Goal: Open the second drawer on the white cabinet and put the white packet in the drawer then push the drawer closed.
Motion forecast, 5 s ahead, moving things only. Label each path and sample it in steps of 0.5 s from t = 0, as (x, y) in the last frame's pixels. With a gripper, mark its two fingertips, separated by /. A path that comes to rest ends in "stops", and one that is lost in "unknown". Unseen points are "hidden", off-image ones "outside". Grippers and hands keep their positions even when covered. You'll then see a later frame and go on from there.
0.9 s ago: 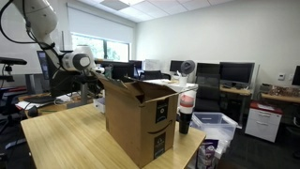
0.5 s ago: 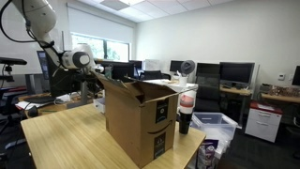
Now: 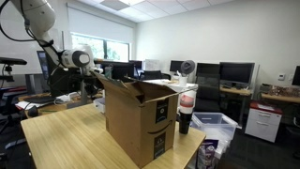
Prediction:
gripper: (93, 100)/(93, 100) (92, 104)/(92, 104) (96, 103)/(96, 103) (100, 101)/(100, 101) (103, 100)/(102, 100) (104, 99)/(104, 99) (106, 99)/(106, 99) (101, 97)/(99, 97) (98, 90)/(91, 89) (97, 84)/(88, 84) (93, 83)/(85, 83)

